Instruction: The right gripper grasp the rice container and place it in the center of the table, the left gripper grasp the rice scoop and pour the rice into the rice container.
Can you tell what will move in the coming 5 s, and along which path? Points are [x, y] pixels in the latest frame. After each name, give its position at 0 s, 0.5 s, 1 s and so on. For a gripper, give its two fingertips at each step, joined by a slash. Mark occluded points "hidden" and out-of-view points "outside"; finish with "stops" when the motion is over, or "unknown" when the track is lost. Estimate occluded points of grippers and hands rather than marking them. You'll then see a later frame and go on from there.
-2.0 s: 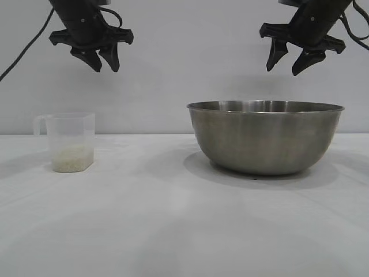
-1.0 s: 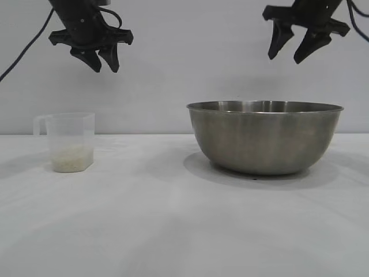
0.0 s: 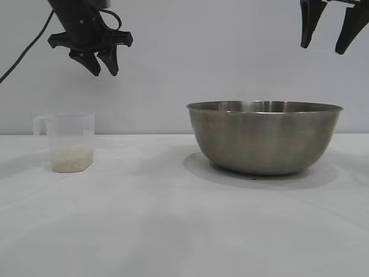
stainless steel bowl: [265, 137] [265, 137] [265, 137] [266, 137] [254, 136] [225, 137] [221, 137] stops
right gripper: [304, 47]/[340, 54] [306, 77]/[342, 83] [305, 106]/[343, 113] [321, 120]/[331, 122] [313, 118]/[320, 120] [287, 123]/[293, 125] [264, 122]/[304, 132] [265, 53]/[308, 65] [296, 49]/[343, 57] outside outside

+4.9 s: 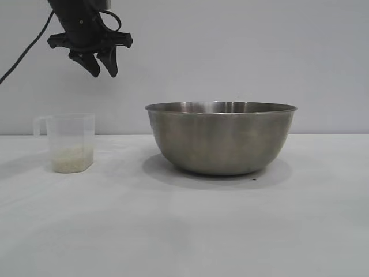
left gripper: [96, 77]/[114, 77] [96, 76]/[114, 76] [95, 62]/[113, 62] [90, 59]/[107, 61] [57, 54]/[74, 55] [37, 56]/[47, 54] [23, 87]/[29, 88] [26, 125]/[31, 128] [37, 141]/[43, 146] [50, 138]/[56, 141] [64, 135]/[71, 139]

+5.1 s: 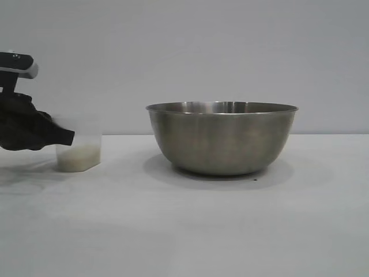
clear plastic measuring cup: [76, 142] [79, 104] [117, 59] [165, 68] [190, 93] [192, 87] [174, 33] [129, 68] [101, 99] [83, 112] [74, 139]
left gripper: [67, 135]/[73, 138] [75, 93]/[80, 98] [117, 47]/[120, 54] [183, 46]/[186, 51] [226, 76]/[223, 81] [228, 70]/[224, 76] [180, 18]/[177, 23] [140, 51]/[144, 54] [110, 80]/[115, 83] [87, 96]/[92, 99] [71, 129]/[77, 132]

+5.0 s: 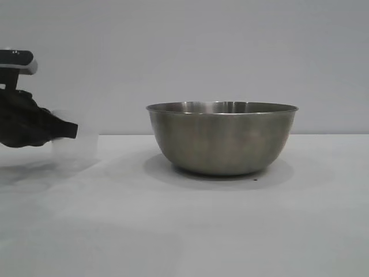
clear plastic measuring cup: [74, 139] [80, 141] [85, 141] stops
left gripper: [70, 129]/[77, 132] [72, 135]/[79, 139] [58, 139]/[70, 150] [53, 78]/[59, 93] outside outside outside outside outside outside outside

